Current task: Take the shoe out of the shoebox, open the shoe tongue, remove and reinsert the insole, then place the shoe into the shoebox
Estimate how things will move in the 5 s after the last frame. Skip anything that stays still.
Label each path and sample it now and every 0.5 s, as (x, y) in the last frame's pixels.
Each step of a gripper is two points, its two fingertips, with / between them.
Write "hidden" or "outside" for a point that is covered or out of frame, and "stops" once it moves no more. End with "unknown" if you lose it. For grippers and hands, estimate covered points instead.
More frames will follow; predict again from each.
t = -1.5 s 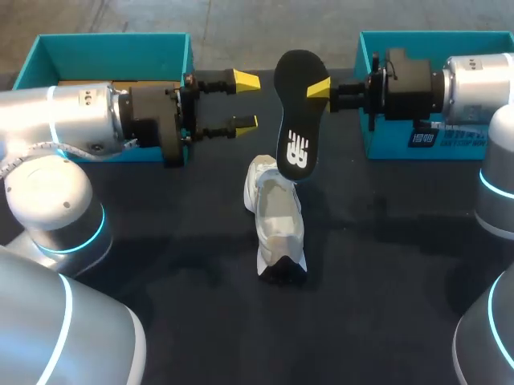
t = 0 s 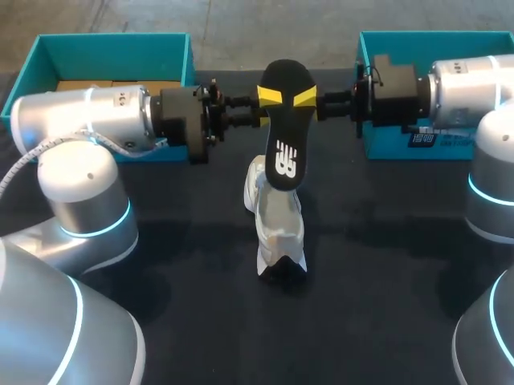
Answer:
black insole with white logo: (287, 123) (288, 124) (288, 126) (288, 132) (285, 134) (284, 139) (275, 153) (260, 172) (245, 191) (240, 202) (240, 205)
robot's left gripper: (281, 99)/(281, 109) (285, 102)/(285, 110) (287, 106)/(287, 109) (286, 110)/(286, 112) (282, 112)/(282, 114) (282, 113)/(281, 115) (276, 126)/(276, 129) (259, 147)/(259, 150) (245, 173)/(245, 176) (245, 189)/(245, 193) (245, 189)/(245, 193)
robot's right gripper: (294, 103)/(294, 105) (294, 105)/(295, 106) (294, 106)/(295, 108) (305, 100)/(310, 128) (330, 110)/(340, 150) (337, 111)/(346, 152) (337, 130)/(349, 171) (338, 166)/(354, 208) (336, 191)/(353, 231) (333, 205)/(351, 245) (332, 205)/(350, 245)

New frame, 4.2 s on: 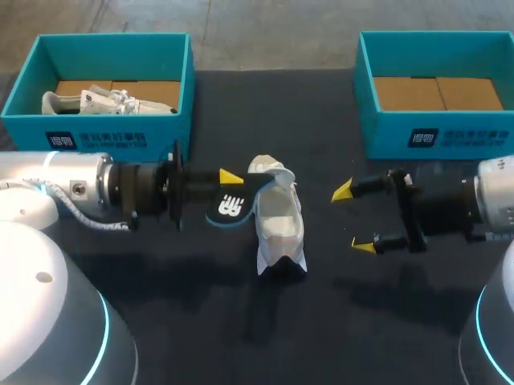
black insole with white logo: (239, 198) (240, 205) (240, 205) (241, 207) (245, 212) (250, 219) stops
robot's left gripper: (243, 183)/(243, 186) (245, 189)/(246, 193) (245, 189)/(245, 193) (246, 190)/(246, 193) (251, 203)/(252, 206) (257, 209)/(257, 212) stops
robot's right gripper: (334, 200)/(352, 240) (332, 205)/(350, 245) (332, 205)/(350, 245) (332, 204)/(350, 245) (332, 201)/(352, 239) (325, 209)/(345, 242) (312, 205)/(334, 238) (309, 205)/(331, 238) (317, 209)/(340, 239) (307, 219)/(331, 247) (305, 221)/(329, 248)

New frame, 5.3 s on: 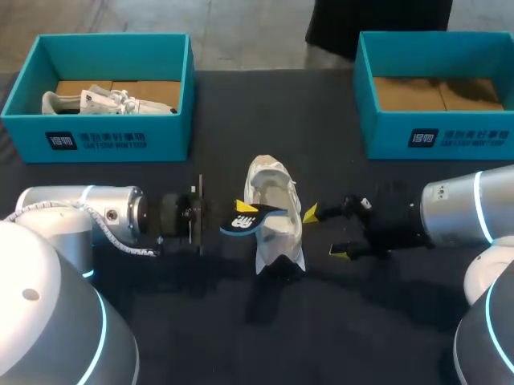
black insole with white logo: (251, 218) (252, 219) (255, 221) (261, 221) (267, 220) (270, 220) (273, 221) (275, 219) (275, 235) (275, 227) (276, 219)
robot's left gripper: (257, 212)/(257, 215) (257, 209)/(257, 212) (261, 213)/(261, 216) (268, 213)/(268, 216) (271, 214)/(271, 217) (274, 214)/(274, 216) (273, 214)/(273, 216) (274, 212)/(274, 215) (276, 197)/(277, 229) (274, 208)/(275, 225) (273, 216)/(273, 219)

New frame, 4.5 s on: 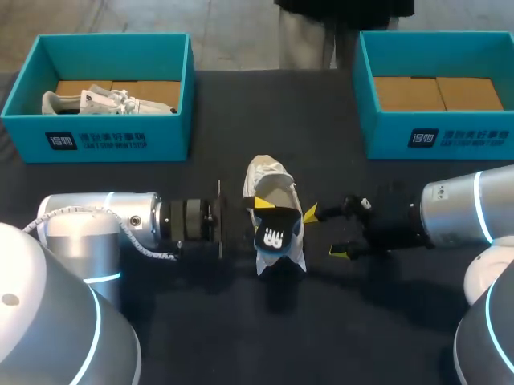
black insole with white logo: (275, 228) (276, 220) (276, 218) (276, 216) (277, 212) (277, 211) (278, 210) (277, 207) stops
robot's left gripper: (274, 207)/(275, 226) (273, 216)/(273, 219) (275, 213)/(275, 215) (274, 209)/(275, 222) (273, 221)/(273, 223) (276, 214)/(276, 216) (277, 209)/(276, 224) (274, 220)/(273, 222) (276, 215)/(276, 217) (276, 211)/(275, 228) (274, 221)/(273, 223)

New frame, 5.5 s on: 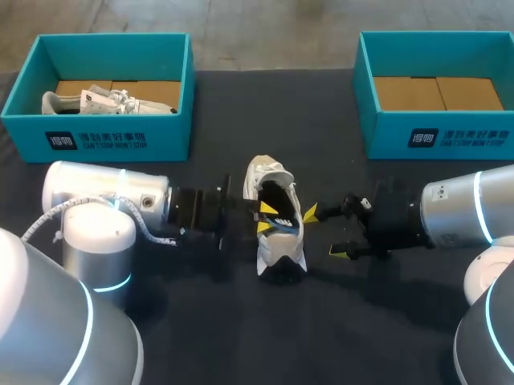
robot's left gripper: (276, 215)/(275, 222) (273, 221)/(272, 227) (270, 223)/(269, 224) (271, 212)/(269, 228) (272, 214)/(271, 218) (266, 216)/(266, 216) (264, 209)/(264, 210) (265, 202)/(265, 202) (268, 200)/(268, 201) (271, 197)/(270, 198) (265, 202)/(265, 203)
robot's right gripper: (305, 221)/(329, 248) (305, 221)/(329, 248) (305, 221)/(329, 248) (305, 221)/(329, 248) (305, 221)/(329, 248) (305, 221)/(329, 248) (305, 221)/(329, 248) (319, 215)/(343, 243) (339, 217)/(368, 243) (346, 213)/(377, 240) (348, 213)/(379, 239)

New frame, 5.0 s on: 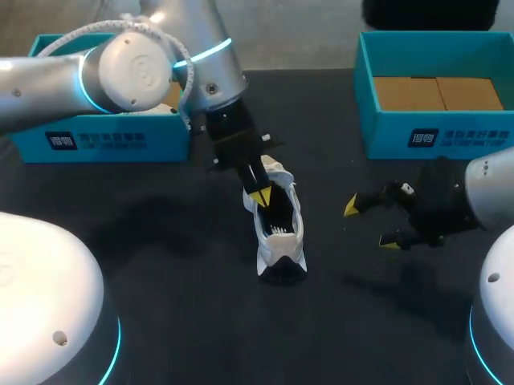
robot's left gripper: (265, 202)/(265, 203) (273, 207)/(273, 207) (279, 220)/(278, 220) (276, 230)/(275, 230) (279, 233)/(278, 233) (277, 232)/(276, 232) (277, 243)/(277, 243) (281, 240)/(281, 240) (281, 246)/(281, 246) (288, 236)/(287, 236) (283, 217)/(282, 217)

